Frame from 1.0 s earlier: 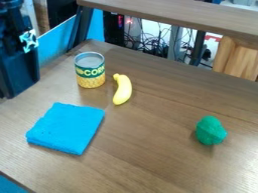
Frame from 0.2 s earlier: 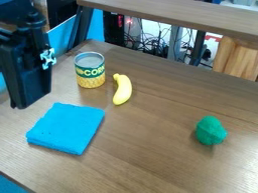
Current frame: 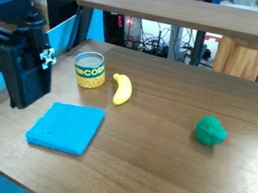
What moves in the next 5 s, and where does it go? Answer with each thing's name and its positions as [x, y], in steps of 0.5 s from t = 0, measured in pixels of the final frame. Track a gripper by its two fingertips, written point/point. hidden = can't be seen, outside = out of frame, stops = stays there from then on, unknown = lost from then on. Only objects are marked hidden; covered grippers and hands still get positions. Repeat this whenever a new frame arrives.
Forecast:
green toy broccoli: [211, 130] [211, 130] [211, 130] [211, 130] [211, 130] [211, 130] [211, 130] [205, 135] [201, 134] [200, 124] [199, 114]
black robot gripper: [29, 106]/[19, 102] [116, 113]/[102, 100] [181, 122]/[170, 102] [203, 128]/[188, 107] [224, 133]/[206, 111] [228, 128]/[204, 109] [236, 133]/[208, 117] [225, 141]/[197, 125] [217, 142]/[190, 126] [215, 131]/[189, 116] [214, 120]/[189, 106]

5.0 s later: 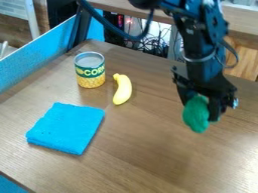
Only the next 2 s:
green toy broccoli: [199, 114] [157, 119] [114, 124] [96, 140] [92, 162]
black robot gripper: [214, 120]/[189, 106] [171, 125]/[149, 110] [128, 129]/[110, 114] [110, 145]/[95, 128] [107, 167]/[97, 150]

